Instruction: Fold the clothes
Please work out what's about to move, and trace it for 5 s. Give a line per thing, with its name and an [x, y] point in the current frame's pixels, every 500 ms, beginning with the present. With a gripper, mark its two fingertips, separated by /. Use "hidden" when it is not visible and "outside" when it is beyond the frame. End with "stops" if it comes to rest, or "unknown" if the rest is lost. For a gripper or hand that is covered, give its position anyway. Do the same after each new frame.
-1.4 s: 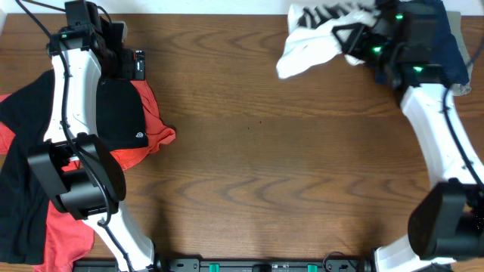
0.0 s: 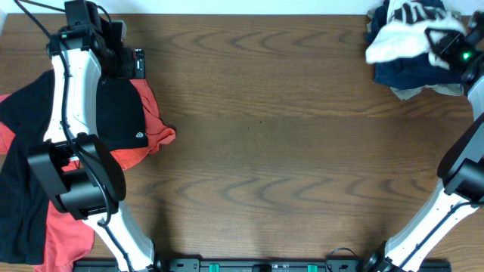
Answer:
white shirt with black lettering: [414, 33] [413, 42] [412, 45] stops
right gripper: [426, 31]/[429, 36] [436, 47]/[440, 52] [426, 41]/[427, 52] [403, 33]/[400, 52] outside outside outside [378, 125]/[434, 122] [363, 140]/[414, 136] [350, 153]/[397, 148] [348, 156]/[394, 150]

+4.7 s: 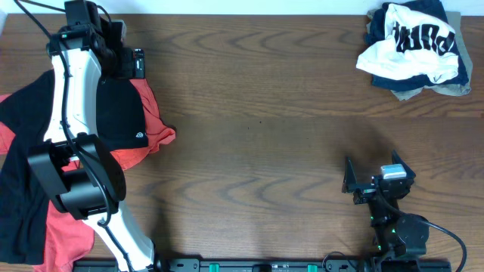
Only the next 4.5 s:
left gripper: [141, 54]/[98, 54] [141, 54]/[98, 54] [130, 41]/[85, 42] [124, 36]/[74, 37] [159, 98]/[106, 92] [171, 142]/[124, 137] [172, 147]/[126, 141] [173, 151]/[127, 145] stops

